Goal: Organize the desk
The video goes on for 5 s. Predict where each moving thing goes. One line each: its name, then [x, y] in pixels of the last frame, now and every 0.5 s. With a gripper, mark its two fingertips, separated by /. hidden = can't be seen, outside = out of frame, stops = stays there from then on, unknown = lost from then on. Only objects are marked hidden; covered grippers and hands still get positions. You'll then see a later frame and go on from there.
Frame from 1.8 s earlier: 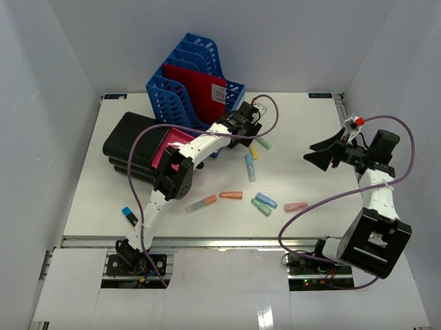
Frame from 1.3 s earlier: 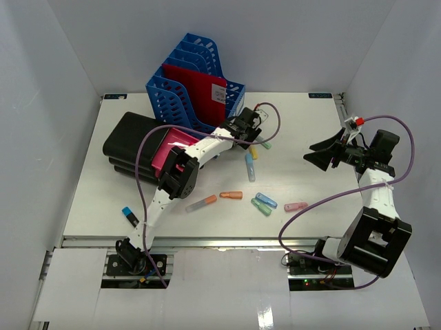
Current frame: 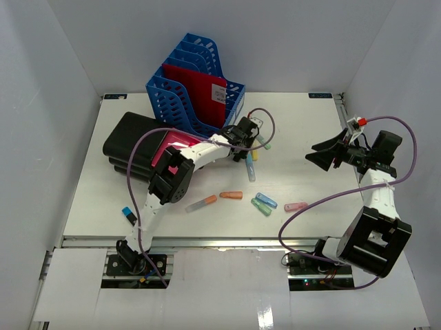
robot's left gripper: [239, 151]/[243, 154] [218, 149]/[225, 151] [175, 150]/[182, 152] [171, 147]/[187, 153] [177, 153]/[196, 157] [183, 174]/[199, 179] [199, 178]/[213, 183] [231, 181]/[247, 187] [217, 185]/[233, 190] [141, 186]/[155, 174] [121, 202]/[132, 187]
robot's right gripper: [306, 154]/[312, 146] [307, 154]/[313, 146] [306, 156]/[313, 147] [300, 163]/[308, 148] [296, 205]/[293, 181] [297, 193]/[299, 170] [294, 174]/[305, 160] [290, 171]/[302, 158] [290, 175]/[303, 161] [288, 175]/[300, 158] [286, 182]/[296, 165]

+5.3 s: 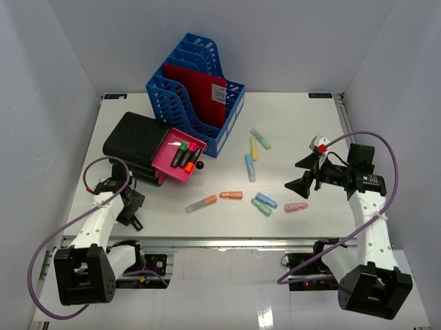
black marker with blue cap: [132, 219] [134, 217] [136, 215] [145, 192] [152, 175] hidden hidden hidden [174, 151] [173, 150] [170, 149]
robot's left gripper: [130, 221]/[139, 206] [132, 224]/[138, 213] [135, 219]/[138, 214] [146, 195]/[149, 190] [162, 154]/[167, 153] [170, 145]/[176, 147] [166, 144]/[178, 150] [200, 154]/[205, 155] [219, 188]/[222, 190] [209, 178]/[213, 181] [196, 161]/[206, 167]

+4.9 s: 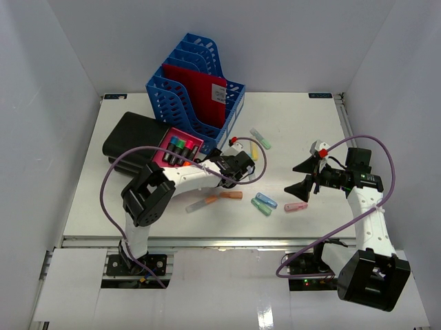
pink drawer with black knob: [176, 152] [167, 148] [158, 145] [153, 143] stops
pink drawer with black knob: [155, 151] [155, 151] [155, 151] [155, 151] [155, 151] [155, 151] [156, 151] [166, 155] [176, 159] stops
robot's left gripper: [198, 164]/[208, 170] [184, 149]/[196, 154] [170, 144]/[184, 149] [178, 155]/[185, 157] [171, 163]/[181, 165] [166, 167]/[175, 167] [163, 158]/[171, 158] [169, 160]/[175, 160] [190, 168]/[197, 168] [186, 168]/[206, 169] [208, 177]/[229, 186]

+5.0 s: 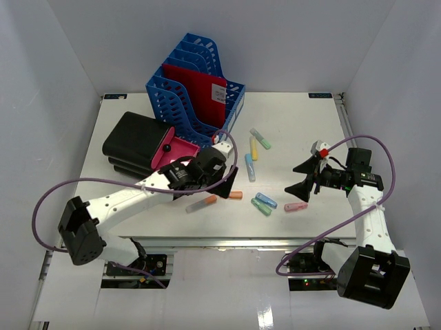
pastel blue highlighter: [250, 168] [250, 168] [250, 168] [249, 165] [249, 164] hidden hidden hidden [181, 160] stops
robot's left gripper: [208, 179]/[229, 188] [204, 197]/[222, 207] [194, 186]/[211, 194] [188, 186]/[206, 192] [187, 185]/[203, 192] [184, 184]/[200, 191] [172, 183]/[185, 194] [162, 185]/[174, 198] [174, 187]/[187, 200] [205, 196]/[218, 202] [208, 205]/[221, 217]
robot's right gripper: [285, 188]/[293, 170] [269, 188]/[279, 171] [242, 171]/[259, 162] [241, 170]/[255, 165] [247, 168]/[252, 167] [233, 162]/[235, 157] [189, 149]/[187, 143] [184, 159]/[178, 150] [197, 164]/[189, 146] [245, 175]/[245, 154] [265, 189]/[266, 169]

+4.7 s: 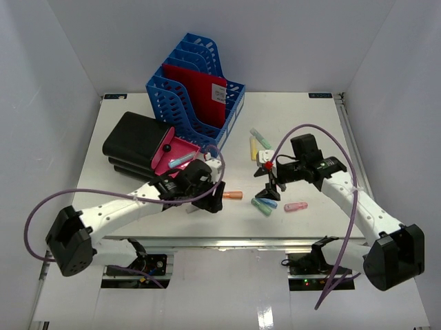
pastel orange highlighter: [201, 204] [201, 204] [201, 204] [201, 204] [201, 204] hidden hidden hidden hidden [179, 157] [179, 157]
robot's left gripper: [208, 202]/[222, 208] [204, 204]/[217, 216] [204, 193]/[216, 206] [197, 192]/[207, 201] [200, 199]/[206, 204] [204, 185]/[209, 189] [184, 148]/[189, 151] [175, 144]/[185, 151] [180, 147]/[194, 154] [186, 173]/[204, 179] [184, 176]/[201, 181]
robot's right gripper: [254, 196]/[253, 176] [265, 189]/[266, 169] [265, 189]/[266, 169] [267, 189]/[268, 169] [268, 188]/[269, 168] [269, 187]/[270, 167] [269, 187]/[271, 167] [269, 187]/[271, 167] [268, 182]/[273, 164] [257, 139]/[270, 129] [260, 143]/[268, 137]

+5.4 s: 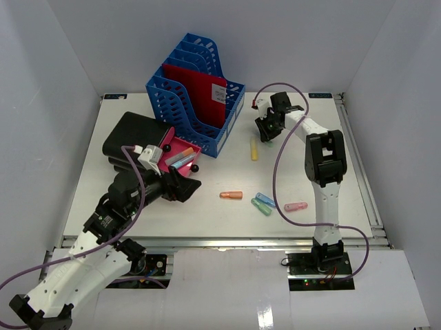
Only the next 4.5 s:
robot's left gripper: [184, 177]/[200, 181] [183, 177]/[198, 182] [172, 176]/[184, 190] [163, 179]/[174, 197] [172, 176]/[184, 191] [221, 173]/[233, 177] [259, 154]/[276, 156] [248, 148]/[264, 152] [246, 148]/[258, 151] [243, 153]/[248, 154]
robot's right gripper: [262, 141]/[266, 138] [257, 139]/[259, 134] [195, 152]/[193, 146] [185, 166]/[181, 159] [191, 163]/[184, 147] [265, 150]/[276, 136] [294, 147]/[307, 140] [297, 148]/[309, 142] stops

